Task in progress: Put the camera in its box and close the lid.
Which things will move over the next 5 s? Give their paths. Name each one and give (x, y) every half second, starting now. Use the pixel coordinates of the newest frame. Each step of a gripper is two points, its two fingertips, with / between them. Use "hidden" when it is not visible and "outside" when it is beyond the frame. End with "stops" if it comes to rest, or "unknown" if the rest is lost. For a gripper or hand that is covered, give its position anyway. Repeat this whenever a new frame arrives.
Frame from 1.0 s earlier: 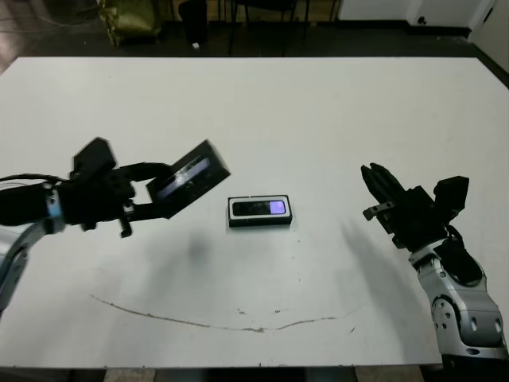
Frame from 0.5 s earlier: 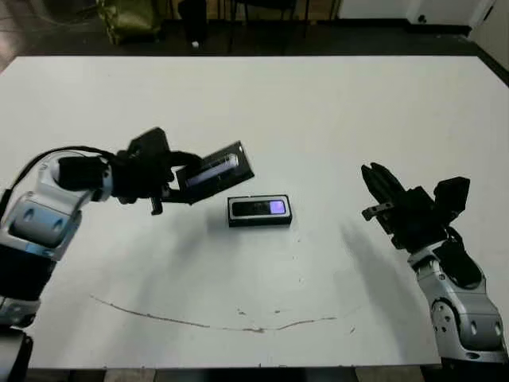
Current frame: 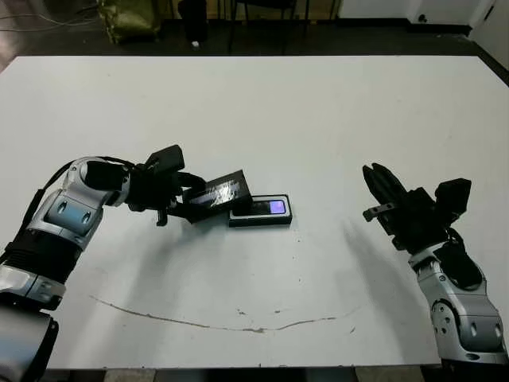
black box lid: (218, 197) (222, 200) (232, 202) (242, 203) (250, 205) (256, 207) (261, 209) stops
left gripper: (206, 183)/(204, 214) (212, 186)/(210, 216) (221, 188)/(219, 219) (231, 189)/(229, 220) (240, 190)/(238, 220) (246, 191)/(245, 220) (252, 193)/(251, 220) (256, 193)/(255, 220) (260, 185)/(255, 236) (253, 183)/(252, 238) (240, 168)/(250, 212)

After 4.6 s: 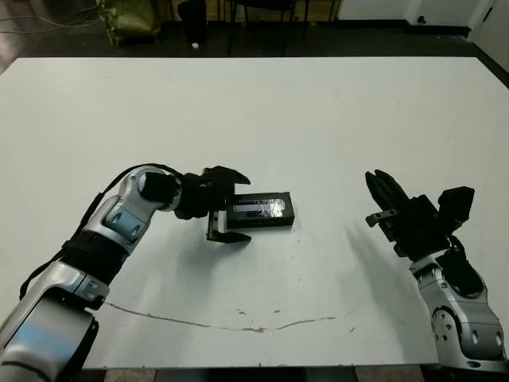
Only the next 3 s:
left gripper: (251, 183)/(251, 238) (238, 164)/(250, 205) (225, 146)/(249, 172) (227, 146)/(251, 159) (249, 174)/(257, 176) (241, 187)/(248, 188) (224, 183)/(231, 184)

